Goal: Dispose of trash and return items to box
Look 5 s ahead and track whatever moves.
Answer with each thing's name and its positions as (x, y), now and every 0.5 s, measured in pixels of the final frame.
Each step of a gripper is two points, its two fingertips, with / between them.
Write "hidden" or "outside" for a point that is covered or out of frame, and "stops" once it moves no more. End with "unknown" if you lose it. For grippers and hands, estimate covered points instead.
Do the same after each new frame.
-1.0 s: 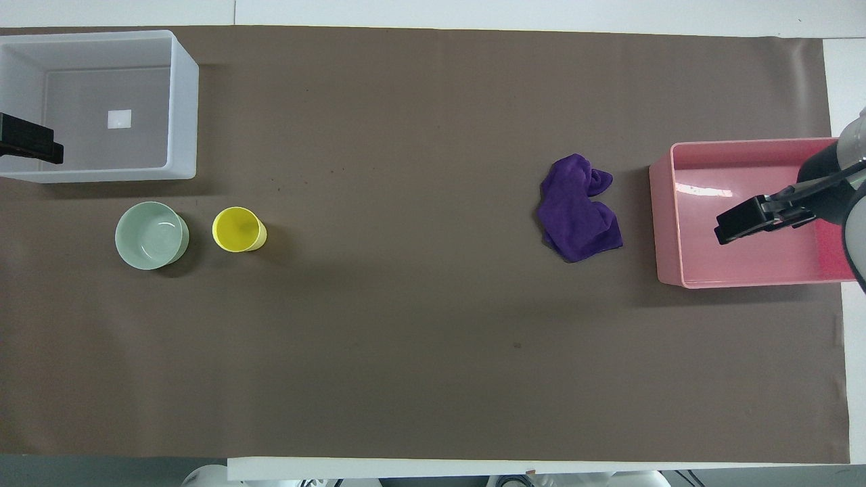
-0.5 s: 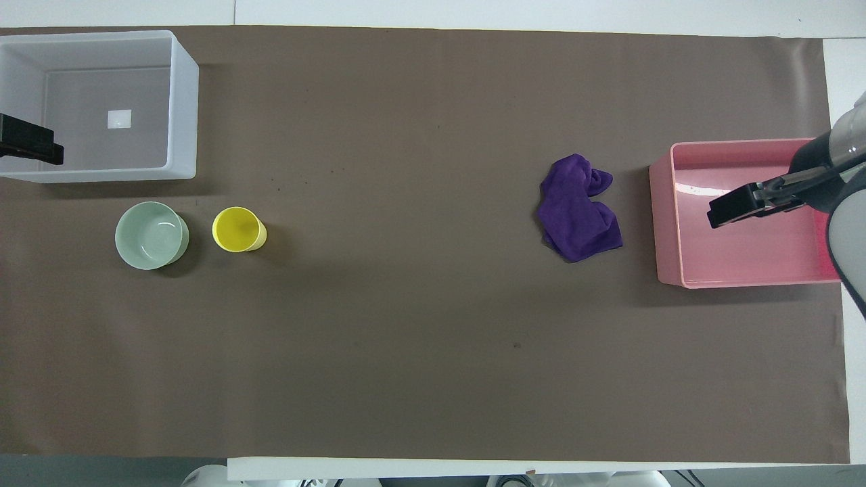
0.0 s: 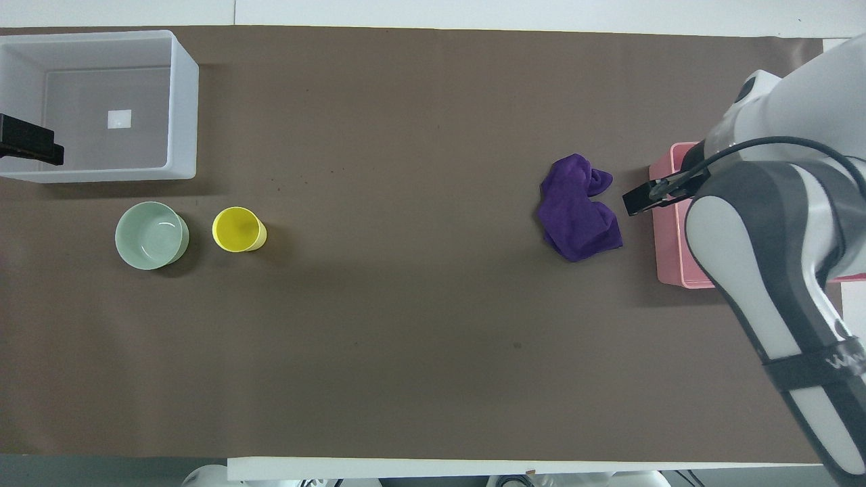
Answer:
purple cloth: (579, 210) (579, 210) (580, 207) (636, 195) (697, 199) (728, 214) (712, 224) stops
pale green bowl: (152, 235) (152, 235) (152, 235) (152, 235) (140, 220) (112, 172) (113, 99) (125, 100) stops
yellow cup: (240, 230) (240, 230) (240, 230) (240, 230) (240, 230) (240, 230) (240, 230) (240, 230) (240, 230) (240, 230) (224, 202)
robot's left gripper: (55, 153)/outside (84, 177)/(15, 180) (138, 221)/(84, 226) (150, 226)/(101, 232) (141, 232)/(125, 234) (69, 177)/(68, 177) (73, 100)/(72, 100) (89, 102)/(69, 107) (143, 150)/(83, 166) (236, 227)/(190, 239) (210, 227)/(207, 228)
robot's right gripper: (686, 193)/(631, 208) (622, 195)/(576, 211) (584, 202)/(564, 209) (615, 191)/(612, 192) (735, 199)/(731, 200) (737, 214)/(733, 215) (736, 203)/(696, 213) (732, 190)/(683, 197) (795, 205)/(733, 214) (803, 216)/(735, 226) (800, 221)/(733, 232)

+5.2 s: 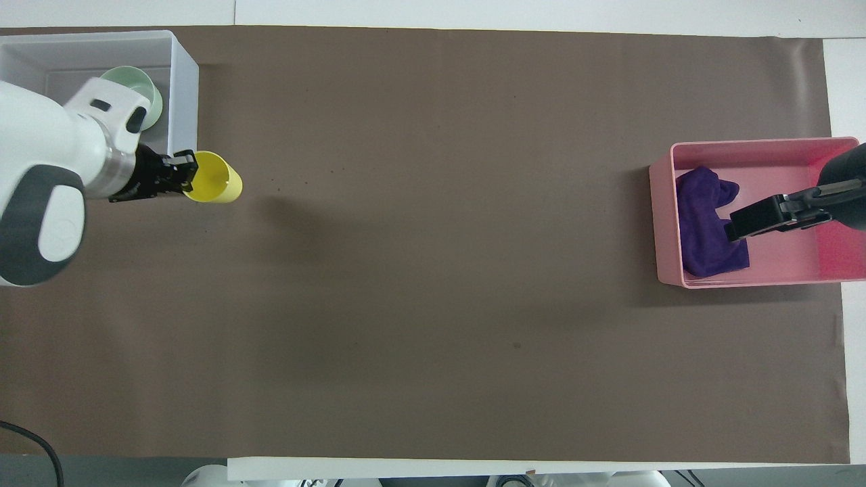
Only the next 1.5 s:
yellow cup: (211, 177) (128, 112) (106, 94) (105, 92)
robot's left gripper: (183, 181)/(181, 182) (59, 103)/(58, 104) (92, 101)/(74, 112) (103, 185)/(37, 198)

